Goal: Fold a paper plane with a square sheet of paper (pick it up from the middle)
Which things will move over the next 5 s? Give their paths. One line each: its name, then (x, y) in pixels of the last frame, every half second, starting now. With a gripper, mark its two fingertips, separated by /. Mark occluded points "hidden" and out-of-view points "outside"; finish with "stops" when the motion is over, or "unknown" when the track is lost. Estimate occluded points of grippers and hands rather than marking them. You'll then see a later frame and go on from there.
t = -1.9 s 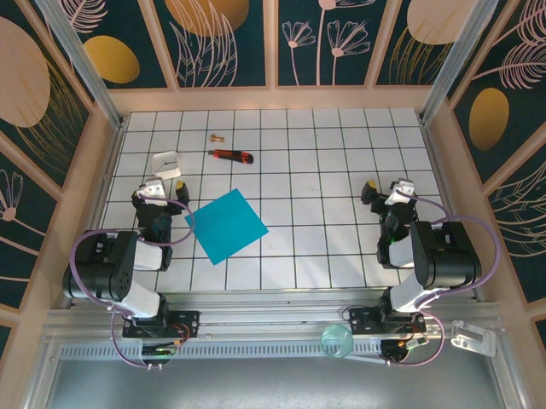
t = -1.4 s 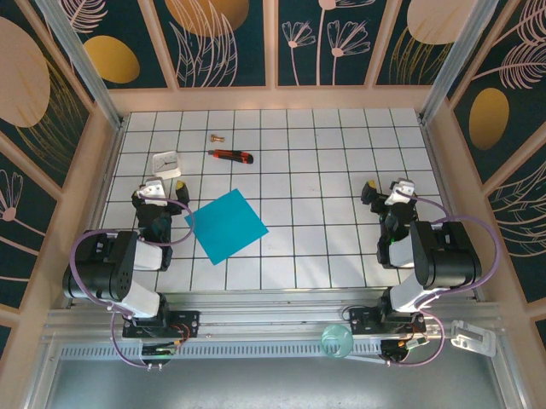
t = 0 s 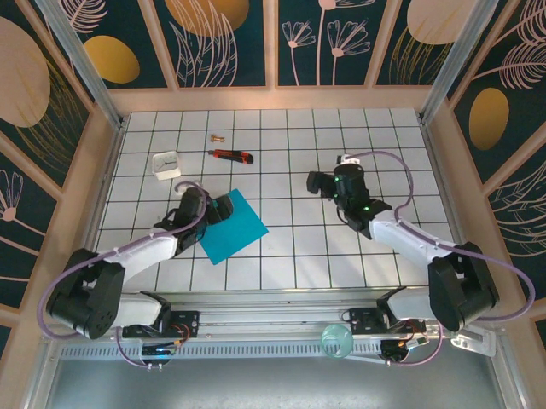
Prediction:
blue square paper sheet: (226, 226) (242, 219) (255, 214) (259, 214) (260, 214) (260, 214) (261, 213) (269, 209) (294, 202) (288, 219) (285, 226)
robot's left gripper: (199, 211)/(224, 201) (213, 216)/(237, 213) (254, 196)/(273, 207) (248, 196)/(276, 199) (248, 210)/(276, 211) (247, 212)/(275, 214) (248, 213)/(273, 214) (261, 214)/(276, 213) (290, 200)/(294, 198) (278, 224)/(284, 221) (275, 229)/(283, 226)
robot's right gripper: (315, 175)/(342, 180) (312, 184)/(339, 189) (339, 178)/(365, 187) (338, 183)/(364, 192) (338, 180)/(363, 188) (337, 179)/(362, 187) (338, 179)/(363, 187) (338, 179)/(363, 187) (335, 178)/(360, 185) (307, 200)/(327, 202) (297, 211)/(312, 212)

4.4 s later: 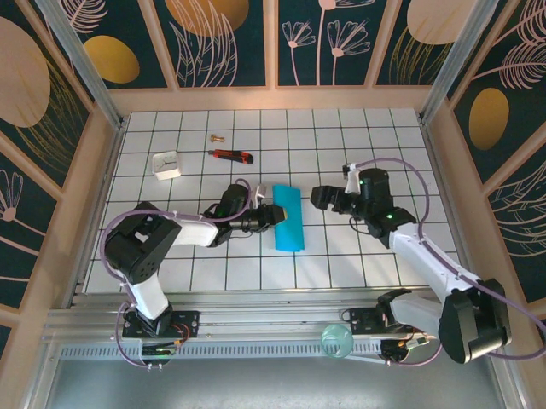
blue square paper sheet: (288, 218) (285, 225) (285, 228) (283, 227) (279, 226) (275, 225) (275, 225) stops
robot's left gripper: (281, 219)/(287, 216) (275, 228)/(282, 226) (274, 229)/(283, 226) (272, 228)/(285, 225) (268, 226)/(277, 225) (266, 226)/(273, 224) (266, 226)/(273, 224) (265, 226)/(272, 224) (260, 223)/(272, 220) (257, 222)/(267, 221) (257, 223)/(264, 221)
robot's right gripper: (313, 193)/(334, 195) (298, 209)/(315, 210) (291, 216)/(301, 217) (287, 220)/(293, 221) (283, 217)/(288, 218) (287, 209)/(293, 210) (289, 210)/(295, 211) (284, 215)/(288, 216) (282, 217)/(285, 217) (282, 217)/(285, 217) (284, 212)/(288, 212)

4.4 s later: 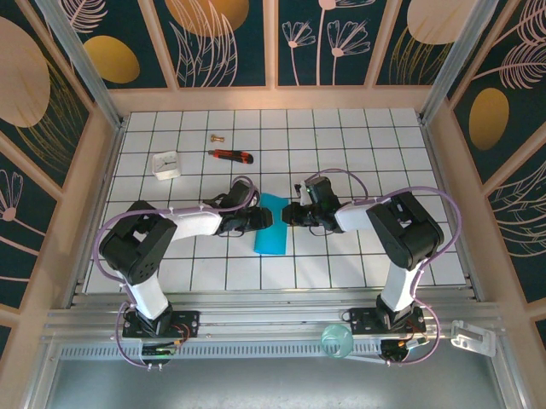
blue square paper sheet: (271, 225) (271, 225) (270, 225) (270, 225) (270, 225) (270, 225) (269, 226) (263, 233) stops
robot's left gripper: (257, 222)/(268, 220) (257, 223)/(264, 221) (257, 223)/(262, 221) (257, 223)/(264, 221) (257, 223)/(265, 222) (257, 223)/(265, 222) (257, 223)/(265, 222) (248, 234)/(255, 232) stops
robot's right gripper: (282, 217)/(285, 217) (283, 213)/(288, 214) (286, 213)/(291, 213) (295, 207)/(300, 208) (300, 206)/(305, 207) (300, 206)/(305, 207) (304, 206)/(309, 207) (298, 214)/(304, 214) stops

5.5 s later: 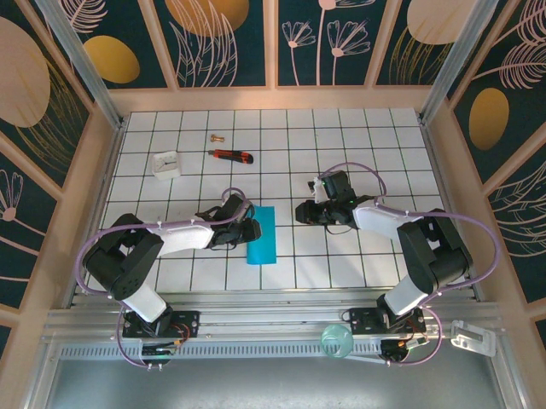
robot's left gripper: (248, 234)/(256, 232) (248, 234)/(256, 232) (248, 234)/(256, 232) (248, 234)/(256, 233) (248, 234)/(256, 233) (248, 234)/(256, 233) (248, 235)/(256, 233) (248, 234)/(256, 233) (246, 234)/(259, 231) (255, 226)/(261, 224) (251, 236)/(254, 236)
robot's right gripper: (296, 216)/(301, 217) (296, 217)/(301, 217) (286, 222)/(290, 222) (279, 224)/(282, 224) (275, 226)/(277, 227) (269, 231)/(270, 231) (270, 234)/(270, 234) stops

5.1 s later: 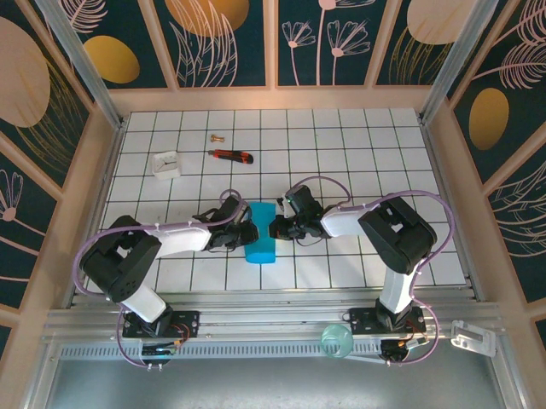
robot's left gripper: (250, 236)/(255, 235) (247, 224)/(252, 222) (247, 222)/(252, 220) (248, 222)/(253, 220) (245, 218)/(252, 215) (253, 212)/(257, 210) (252, 210)/(258, 208) (251, 208)/(255, 207) (251, 214)/(257, 211) (251, 242)/(254, 240) (251, 247)/(256, 244)

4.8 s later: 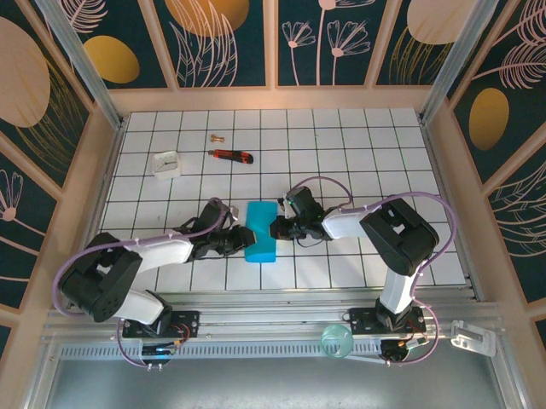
robot's left gripper: (249, 243)/(254, 240) (247, 253)/(251, 252) (247, 255)/(252, 253) (247, 251)/(253, 248) (253, 230)/(256, 228) (251, 234)/(253, 233) (249, 241)/(251, 240) stops
robot's right gripper: (273, 234)/(273, 234) (273, 234)/(273, 234) (273, 233)/(273, 233) (274, 233)/(274, 233) (275, 233)/(275, 233) (275, 233)/(275, 233) (275, 232)/(275, 232) (275, 232)/(275, 232) (272, 224)/(275, 224) (251, 222)/(251, 222) (249, 227)/(249, 227)

